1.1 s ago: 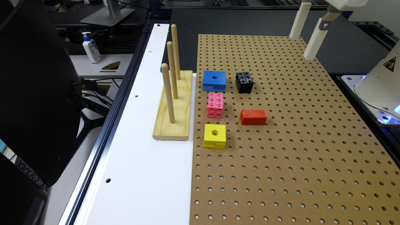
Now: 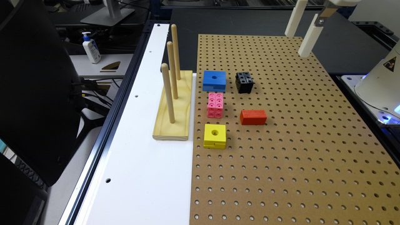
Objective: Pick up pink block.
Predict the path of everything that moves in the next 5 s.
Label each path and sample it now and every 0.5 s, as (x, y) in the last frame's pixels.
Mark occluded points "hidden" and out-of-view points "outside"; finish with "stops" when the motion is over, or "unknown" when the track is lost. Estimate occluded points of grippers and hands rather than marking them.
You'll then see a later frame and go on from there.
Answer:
gripper: (296, 37) (274, 39) (262, 41) (244, 41) (230, 45) (226, 58) (221, 75) (221, 82) (217, 86) (213, 96) (213, 98)

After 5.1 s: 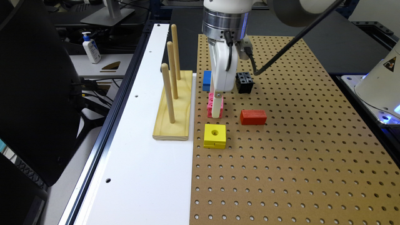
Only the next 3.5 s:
pink block: (215, 105) (215, 105) (215, 105) (215, 106) (216, 108) (217, 95) (219, 82) (221, 69)
gripper: (213, 98) (212, 107) (212, 108) (212, 108) (212, 107) (211, 100) (213, 88) (217, 70)

